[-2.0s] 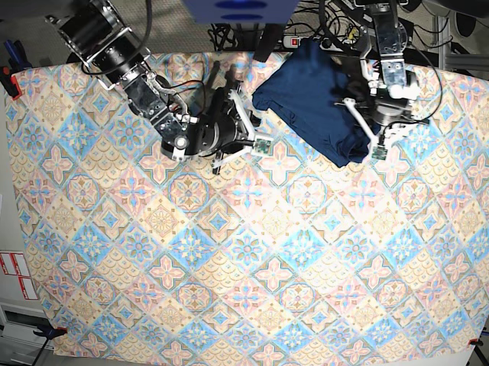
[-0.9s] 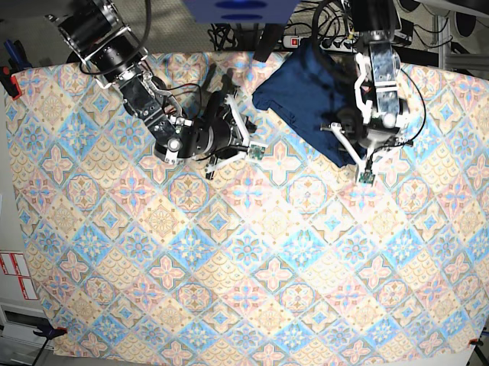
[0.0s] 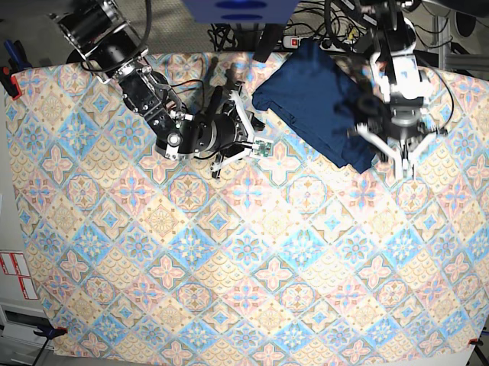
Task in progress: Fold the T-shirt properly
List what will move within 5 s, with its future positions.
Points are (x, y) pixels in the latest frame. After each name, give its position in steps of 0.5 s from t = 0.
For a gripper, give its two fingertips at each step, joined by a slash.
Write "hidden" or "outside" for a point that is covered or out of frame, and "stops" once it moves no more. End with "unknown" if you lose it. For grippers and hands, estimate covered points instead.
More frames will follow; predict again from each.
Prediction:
navy blue T-shirt: (324, 106) (324, 106) (329, 114) (319, 117) (309, 119) (299, 121) (299, 121) (291, 128) (271, 143) stops
robot's left gripper: (405, 159)/(388, 158) (397, 93)/(381, 91) (376, 117)/(363, 114) (341, 156)/(327, 152) (396, 114)/(382, 113) (389, 92)/(375, 90) (414, 94)/(399, 96) (412, 104)/(398, 106) (412, 113)/(397, 116) (404, 115)/(389, 117) (384, 119)/(369, 120)
robot's right gripper: (247, 124)/(245, 132) (260, 124)/(259, 128) (234, 125)/(233, 127) (231, 133)/(230, 135) (261, 107)/(261, 109) (296, 113)/(296, 116) (298, 100)/(298, 102) (278, 112)/(277, 113) (239, 136)/(238, 137) (265, 134)/(264, 136) (283, 117)/(283, 119)

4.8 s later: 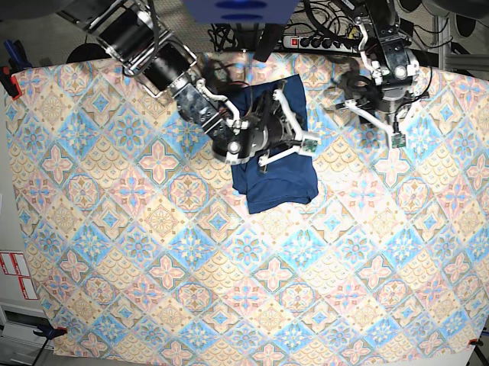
navy blue T-shirt: (272, 143) (273, 143) (273, 143) (267, 144) (241, 149) (209, 156) (184, 161) (178, 162) (174, 165) (160, 177) (150, 186)
robot's left gripper: (387, 118)/(372, 120) (385, 119)/(370, 120) (410, 119)/(396, 123) (402, 119)/(388, 123) (402, 121)/(388, 125) (402, 121)/(388, 125) (400, 122)/(386, 126) (399, 126)/(385, 130) (393, 130)/(379, 135) (394, 130)/(379, 134) (388, 132)/(374, 136)
robot's right gripper: (285, 116)/(285, 118) (299, 126)/(299, 128) (310, 96)/(310, 98) (296, 134)/(295, 135) (259, 156)/(257, 157) (224, 162)/(222, 163) (203, 179)/(202, 181) (217, 134)/(216, 135) (219, 117)/(218, 118) (182, 128)/(181, 129) (164, 147)/(163, 148)

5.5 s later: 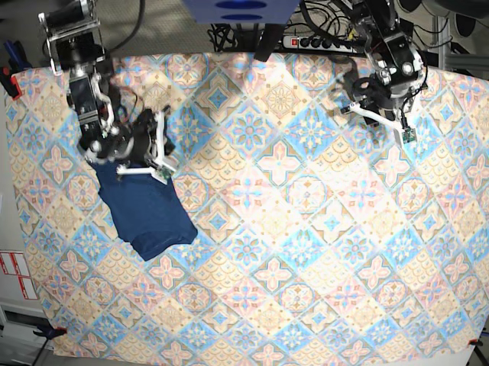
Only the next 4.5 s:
navy blue T-shirt: (142, 194) (142, 194) (143, 195) (146, 203) stops
robot's left gripper: (387, 118)/(372, 121) (379, 88)/(364, 91) (376, 81)/(362, 85) (376, 81)/(362, 85) (376, 65)/(362, 69) (380, 29)/(366, 31) outside outside outside (320, 3)/(320, 3)
robot's right gripper: (160, 144)/(159, 146) (123, 108)/(122, 109) (120, 119)/(119, 120) (165, 131)/(164, 132) (138, 103)/(137, 104) (103, 45)/(102, 45) outside outside outside (185, 1)/(185, 1)

